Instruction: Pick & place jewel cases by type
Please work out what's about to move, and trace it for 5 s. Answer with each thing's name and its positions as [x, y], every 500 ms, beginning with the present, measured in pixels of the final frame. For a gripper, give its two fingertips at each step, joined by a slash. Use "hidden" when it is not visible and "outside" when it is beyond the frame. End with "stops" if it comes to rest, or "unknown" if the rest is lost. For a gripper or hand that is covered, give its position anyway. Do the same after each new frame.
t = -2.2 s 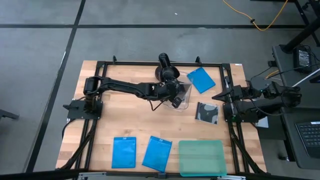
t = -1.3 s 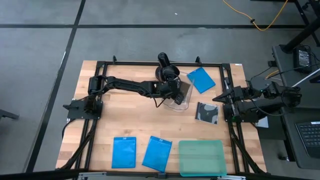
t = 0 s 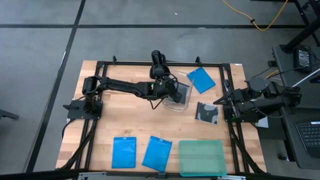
blue Blu-ray case: [124, 152] [124, 152] [124, 152] [124, 152] [124, 152] [127, 149] [137, 129] [138, 122] stops
robot's left gripper: [174, 87]/[177, 89] [176, 84]/[179, 87] [158, 98]/[161, 100] [144, 133]/[144, 134] [121, 158]/[121, 158] [126, 154]/[126, 154] [136, 134]/[136, 134] [137, 124]/[137, 124] [127, 125]/[127, 125] [125, 124]/[129, 125] [129, 127]/[134, 128]
robot's right gripper: [213, 104]/[213, 104] [213, 104]/[213, 104] [212, 104]/[211, 104] [198, 108]/[198, 108] [184, 110]/[183, 110] [177, 118]/[177, 118] [178, 119]/[177, 119] [177, 118]/[177, 118] [164, 119]/[164, 119] [157, 123]/[157, 122] [157, 121]/[157, 121]

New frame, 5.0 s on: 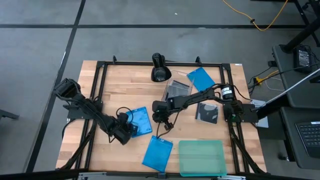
blue Blu-ray case: [138, 122] [142, 120] [144, 119] [145, 117] [146, 112] [144, 110] [141, 109] [143, 108] [149, 107] [156, 108] [166, 115]
robot's left gripper: [129, 127]/[134, 128] [133, 125]/[138, 126] [137, 124]/[141, 125] [138, 124]/[142, 125] [142, 119]/[145, 120] [142, 116]/[145, 117] [137, 117]/[137, 117] [133, 110]/[133, 110] [135, 106]/[135, 106] [146, 108]/[146, 108] [150, 112]/[150, 112]
robot's right gripper: [157, 121]/[157, 121] [156, 118]/[156, 118] [156, 117]/[156, 117] [156, 116]/[156, 116] [155, 117]/[154, 116] [154, 117]/[154, 117] [150, 117]/[150, 117] [149, 97]/[149, 97] [186, 94]/[186, 94] [198, 99]/[198, 98] [201, 103]/[201, 103]

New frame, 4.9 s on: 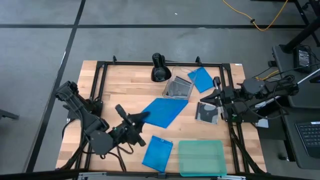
blue Blu-ray case: [163, 112] [175, 125] [188, 134] [187, 114] [185, 111] [185, 119] [189, 119] [193, 118] [197, 120] [200, 132] [198, 149]
robot's left gripper: [150, 112]/[150, 112] [164, 134]/[164, 134] [176, 138]/[176, 138] [177, 115]/[177, 115] [172, 121]/[172, 122] [176, 123]/[176, 124] [178, 123]/[178, 123] [167, 126]/[168, 128] [140, 121]/[141, 123] [135, 116]/[136, 118] [135, 114]/[135, 116]
robot's right gripper: [200, 101]/[200, 101] [203, 111]/[203, 111] [213, 124]/[213, 124] [206, 111]/[202, 104] [209, 107]/[205, 98] [200, 114]/[197, 106] [197, 115]/[195, 112] [198, 115]/[197, 112] [210, 116]/[210, 114] [207, 131]/[208, 130] [206, 151]/[207, 150]

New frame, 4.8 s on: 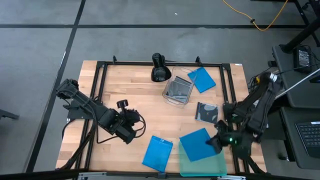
blue Blu-ray case: [199, 145] [198, 156] [193, 147] [192, 154] stops
blue Blu-ray case: [158, 154] [158, 154] [158, 154] [158, 154] [158, 154] [158, 154] [158, 154] [158, 154] [158, 154] [157, 151] [158, 137]
robot's left gripper: [134, 115]/[135, 117] [135, 114]/[135, 116] [136, 115]/[136, 117] [137, 114]/[137, 116] [139, 114]/[139, 116] [139, 114]/[140, 116] [140, 114]/[140, 116] [155, 137]/[155, 137] [163, 148]/[163, 148] [161, 145]/[161, 145] [160, 128]/[160, 128]
robot's right gripper: [206, 143]/[207, 142] [203, 153]/[204, 152] [199, 145]/[200, 144] [197, 151]/[198, 150] [198, 152]/[201, 150] [203, 153]/[207, 150] [211, 136]/[216, 130] [199, 108]/[200, 106] [203, 93]/[203, 93] [211, 86]/[211, 86] [208, 91]/[208, 91]

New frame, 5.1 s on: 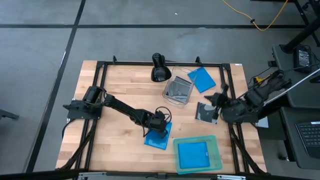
blue Blu-ray case: [158, 134] [158, 127] [157, 124] [156, 122] stops
clear plastic bin: [179, 85] [179, 85] [179, 86] [179, 86] [184, 87] [185, 88] [183, 90] [181, 92] [181, 92] [182, 90] [183, 88]
black CD jewel case: [179, 88] [179, 88] [179, 88] [179, 88] [182, 92] [183, 93] [182, 94] [178, 99] [178, 100] [179, 98] [180, 95]
robot's left gripper: [159, 126]/[159, 126] [159, 119]/[159, 119] [153, 111]/[153, 111] [140, 118]/[140, 118] [142, 121]/[143, 121] stops
robot's right gripper: [204, 97]/[204, 97] [192, 105]/[192, 105] [188, 106]/[188, 106] [174, 116]/[174, 116] [173, 117]/[173, 117] [170, 118]/[170, 118] [172, 124]/[172, 124] [169, 121]/[169, 121] [166, 131]/[166, 131] [170, 128]/[170, 128] [171, 123]/[171, 122]

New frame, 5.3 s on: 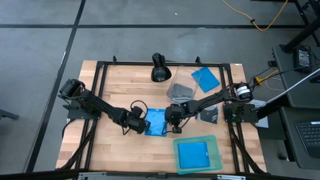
blue Blu-ray case: [156, 122] [156, 122] [156, 122] [157, 122] [156, 122] [154, 121] [151, 117] [148, 112] [148, 115] [149, 120] [151, 118]
robot's left gripper: [142, 121]/[144, 122] [143, 118]/[147, 120] [145, 121]/[151, 123] [148, 120]/[154, 122] [154, 120]/[159, 123] [152, 119]/[154, 119] [143, 113]/[143, 113] [142, 110]/[142, 110] [142, 113]/[142, 114] [146, 120]/[146, 121] [148, 115]/[148, 115]
robot's right gripper: [169, 122]/[169, 122] [169, 123]/[169, 123] [168, 123]/[168, 123] [168, 122]/[168, 122] [166, 122]/[166, 122] [167, 122]/[167, 122] [159, 114]/[159, 114] [175, 96]/[175, 95] [185, 101]/[185, 101] stops

